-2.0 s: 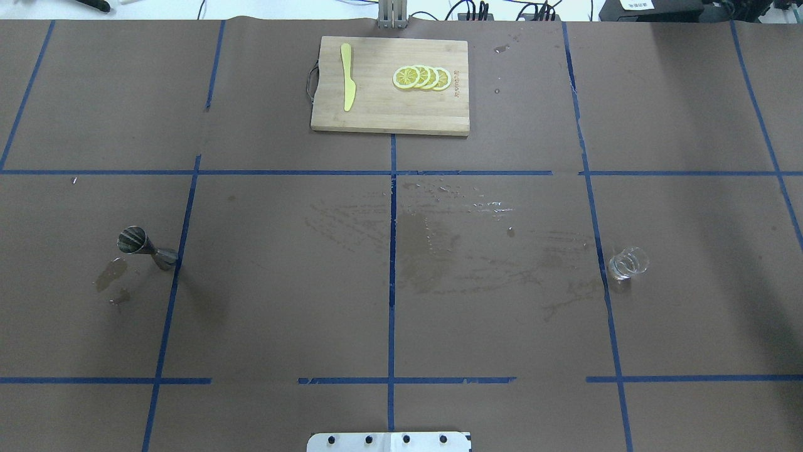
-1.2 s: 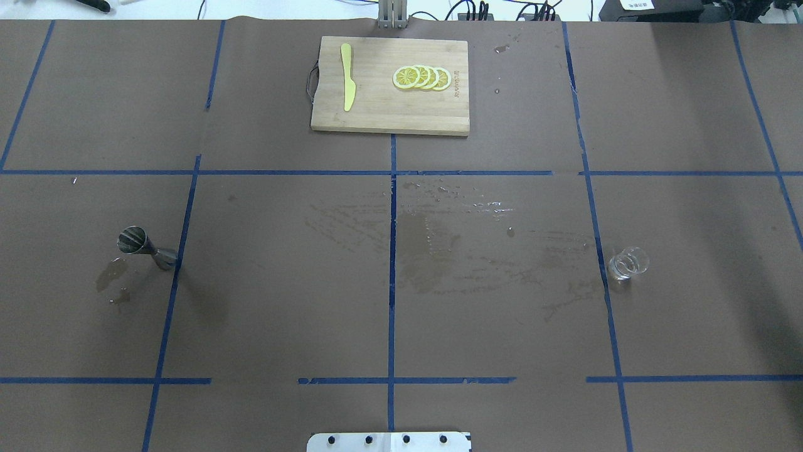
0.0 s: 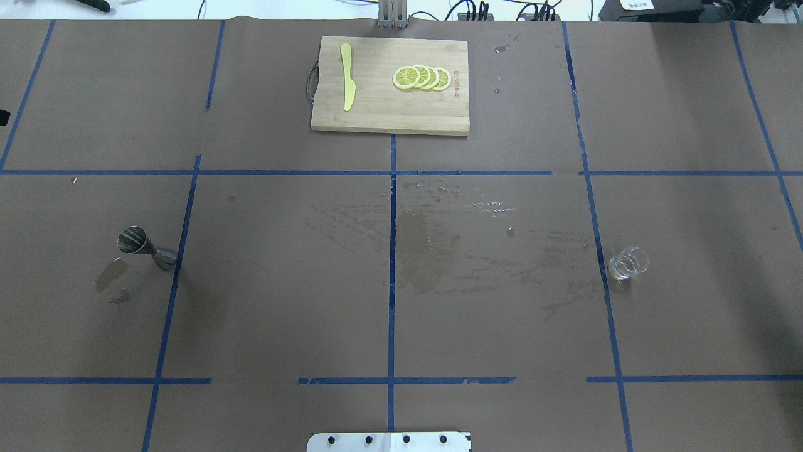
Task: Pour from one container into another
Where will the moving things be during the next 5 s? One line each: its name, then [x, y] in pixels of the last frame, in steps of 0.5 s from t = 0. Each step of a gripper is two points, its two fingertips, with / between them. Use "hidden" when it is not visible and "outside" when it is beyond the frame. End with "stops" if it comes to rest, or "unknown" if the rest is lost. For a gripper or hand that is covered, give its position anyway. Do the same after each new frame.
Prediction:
robot's left gripper: outside/[6, 119] [24, 107]/[68, 120] [69, 145]/[116, 153] [87, 175]/[139, 179] [88, 195]/[143, 198] [89, 239]/[140, 241] [96, 262]/[147, 266] [101, 262]/[151, 265] [113, 263]/[162, 265] [107, 249]/[157, 250] [118, 239]/[166, 239]

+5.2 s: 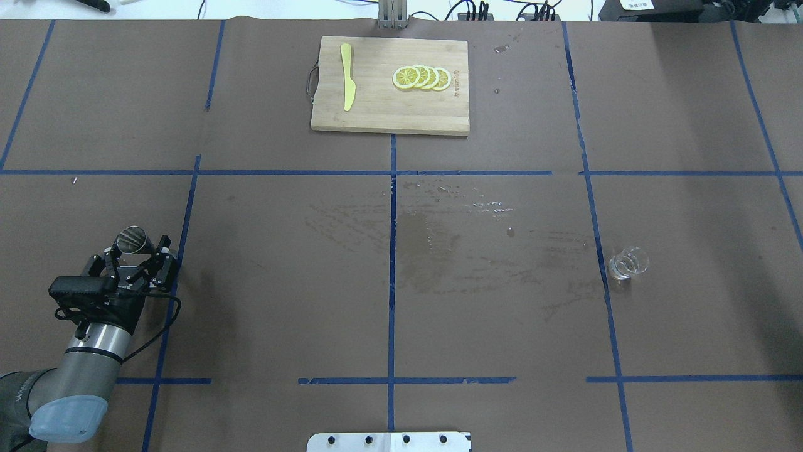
steel jigger: [148, 249] [148, 249] [152, 249] [183, 233] [216, 216] [271, 211] [307, 209] [312, 205] stops
robot's left gripper: [121, 238]/[166, 238] [132, 238]/[169, 239] [151, 237]/[168, 238] [156, 223]/[167, 225] [205, 198]/[217, 201] [289, 201]/[299, 205] [315, 199]/[326, 203] [319, 196]/[330, 200] stops
robot's right gripper: outside outside outside outside [776, 191]/outside [685, 203]/[727, 188] [599, 233]/[646, 227] [587, 278]/[637, 280] [594, 301]/[643, 301] [605, 291]/[653, 291] [608, 276]/[656, 278]

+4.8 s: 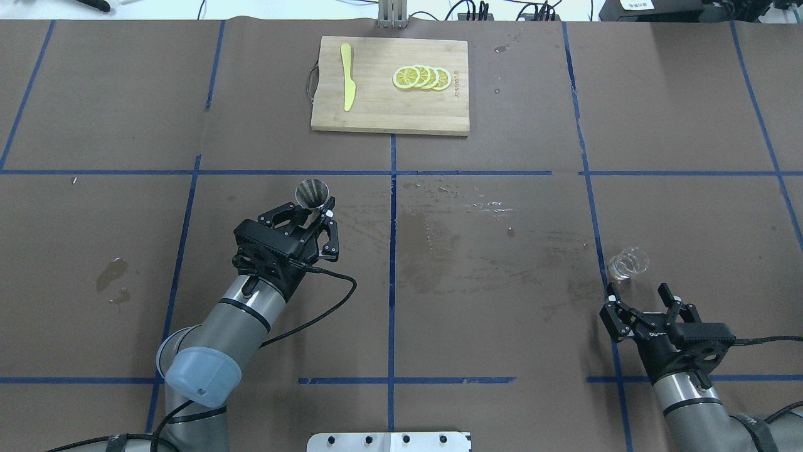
steel jigger: [315, 202] [315, 204] [315, 205] [315, 206] [315, 207] [315, 207] [316, 209] [323, 218] [341, 224] [373, 218] [391, 216]
small clear glass cup: [627, 264] [627, 264] [627, 264] [627, 264] [627, 264] [625, 263] [602, 253] [551, 234] [503, 224] [464, 213] [449, 197]
robot's left gripper: [321, 194]/[332, 199] [321, 195]/[332, 200] [321, 196]/[332, 201] [321, 198]/[331, 203] [320, 198]/[331, 203] [320, 198]/[330, 203] [320, 200]/[331, 205] [325, 211]/[335, 216] [344, 212]/[354, 217] [373, 211]/[383, 217] [395, 212]/[404, 218]
robot's right gripper: [611, 284]/[660, 285] [603, 268]/[650, 271] [606, 257]/[653, 260] [605, 258]/[652, 261] [604, 259]/[647, 262] [611, 257]/[637, 259] [587, 245]/[614, 243] [524, 228]/[552, 223] [468, 218]/[497, 211] [438, 209]/[469, 198] [431, 195]/[462, 182]

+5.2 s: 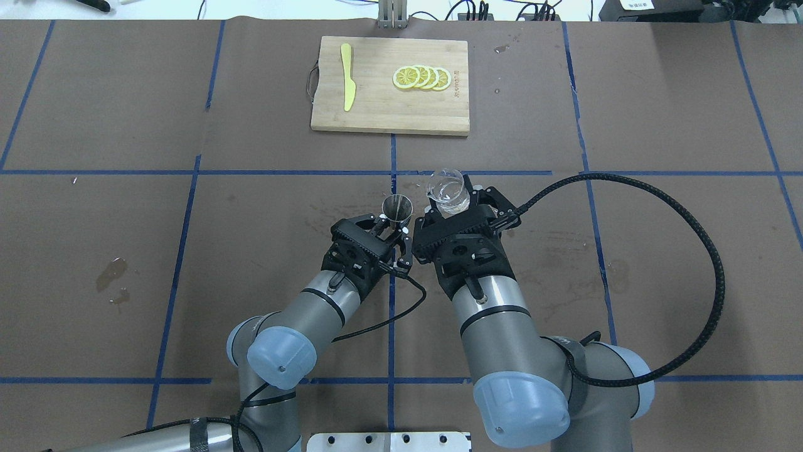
steel jigger: [397, 216] [402, 215] [408, 216] [413, 216] [416, 216] stops
small clear glass cup: [447, 191] [438, 183] [435, 186] [438, 186] [439, 184] [439, 182] [439, 180] [439, 179] [438, 177] stops
robot's left gripper: [398, 212]/[407, 218] [403, 211]/[412, 217] [407, 213]/[417, 219] [413, 213]/[422, 219] [415, 214]/[425, 220] stops
robot's right gripper: [432, 188]/[463, 175] [431, 186]/[460, 171] [431, 189]/[457, 172] [438, 188]/[461, 169] [440, 185]/[462, 165] [442, 182]/[462, 160] [444, 181]/[462, 158] [444, 179]/[460, 156] [444, 177]/[459, 153] [448, 173]/[460, 148] [451, 169]/[461, 143]

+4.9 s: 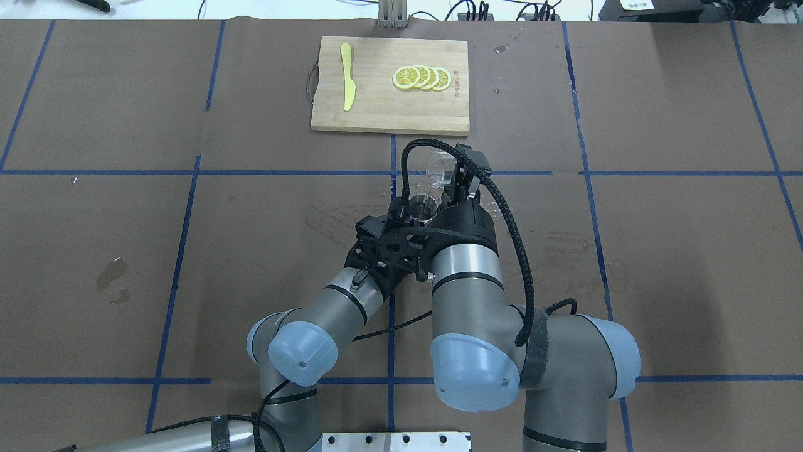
steel jigger: [422, 216] [413, 212] [404, 207] [350, 208] [230, 215] [128, 220] [86, 221] [101, 223] [117, 228] [124, 233] [131, 236]
small clear glass cup: [435, 173] [436, 168] [437, 164] [455, 162] [497, 164] [512, 163] [513, 163] stops
robot's left gripper: [421, 213]/[431, 219] [421, 213]/[431, 219] [420, 210]/[430, 216] [373, 191]/[383, 197] [259, 198]/[269, 202] [121, 214]/[131, 218] [92, 210]/[102, 213] [118, 210]/[128, 213] [126, 218]/[136, 221] [134, 225]/[143, 228] [140, 227]/[150, 229]
robot's right gripper: [450, 170]/[461, 144] [452, 167]/[462, 141] [439, 164]/[461, 143] [443, 170]/[474, 160] [486, 168]/[516, 163] [496, 164]/[527, 158] [495, 165]/[526, 160] [496, 168]/[526, 162] stops

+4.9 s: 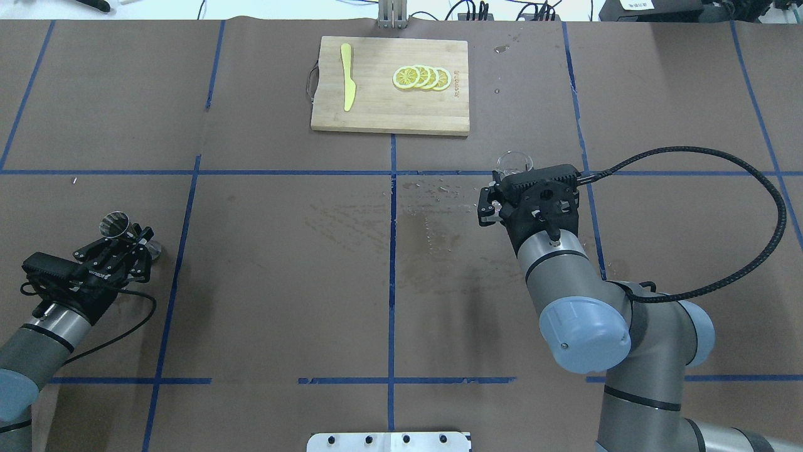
small clear glass cup: [513, 169] [513, 171] [511, 170] [510, 168] [509, 168] [508, 168] [509, 168] [522, 175] [577, 194] [614, 213] [617, 228]
robot's left gripper: [140, 227]/[149, 229] [142, 228]/[152, 230] [143, 229]/[152, 232] [143, 230]/[154, 233] [140, 231]/[161, 238] [130, 245]/[170, 261] [106, 274]/[143, 296] [21, 274]/[59, 302] outside outside outside
robot's right gripper: [497, 172]/[526, 166] [496, 173]/[526, 167] [495, 172]/[524, 166] [493, 171]/[522, 165] [493, 171]/[522, 166] [492, 171]/[521, 165] [492, 171]/[521, 165] [506, 178]/[535, 172] [563, 197]/[592, 194] [604, 216]/[630, 213] [615, 232]/[639, 230]

